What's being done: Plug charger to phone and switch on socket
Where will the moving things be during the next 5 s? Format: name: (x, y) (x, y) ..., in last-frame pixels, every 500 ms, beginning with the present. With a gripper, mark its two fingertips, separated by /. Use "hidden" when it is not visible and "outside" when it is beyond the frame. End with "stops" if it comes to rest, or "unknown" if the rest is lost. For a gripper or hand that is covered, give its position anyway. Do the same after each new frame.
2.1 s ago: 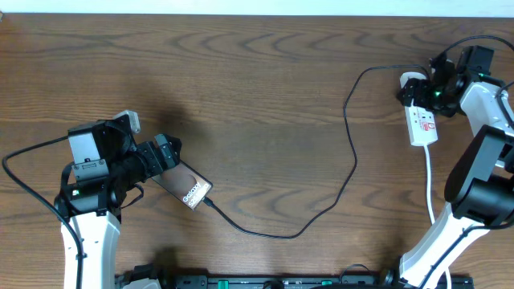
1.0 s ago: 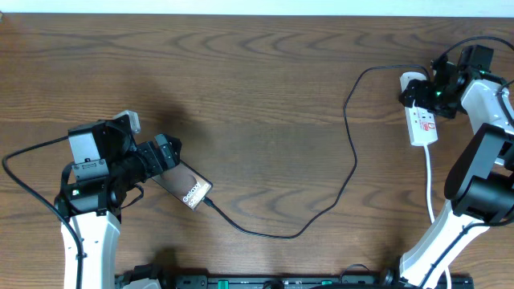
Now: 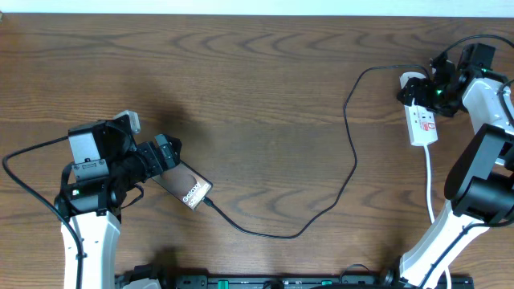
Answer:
robot's left gripper: (149, 154)/(180, 142) (149, 154)/(180, 142) (149, 154)/(180, 142) (149, 155)/(180, 143) (149, 157)/(181, 144) (149, 157)/(181, 145) (149, 157)/(181, 145) (149, 157)/(181, 145) (150, 158)/(181, 145) (150, 158)/(181, 145) (152, 153)/(192, 151)
robot's right gripper: (400, 97)/(427, 105) (399, 95)/(426, 103) (399, 95)/(426, 104) (399, 95)/(426, 104) (399, 96)/(425, 104) (399, 96)/(425, 104) (400, 96)/(424, 104) (408, 95)/(437, 113) (446, 74)/(483, 103) stops

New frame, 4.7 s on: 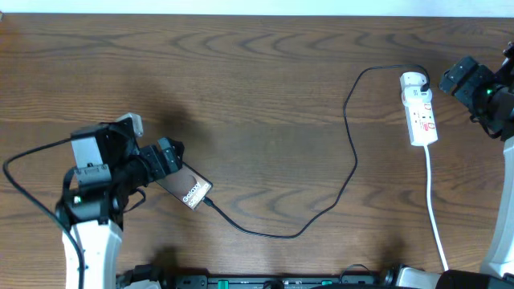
robot's left gripper: (151, 157)/(183, 146) (141, 138)/(185, 140) (144, 161)/(184, 165) stops
robot's right gripper: (447, 75)/(483, 104) (447, 75)/(483, 104) (447, 75)/(483, 104) (447, 75)/(483, 104) (447, 75)/(483, 104) (447, 75)/(483, 104) (447, 75)/(483, 104) (448, 67)/(487, 95) (390, 95)/(432, 105) (380, 147)/(419, 156) (375, 162)/(418, 165)

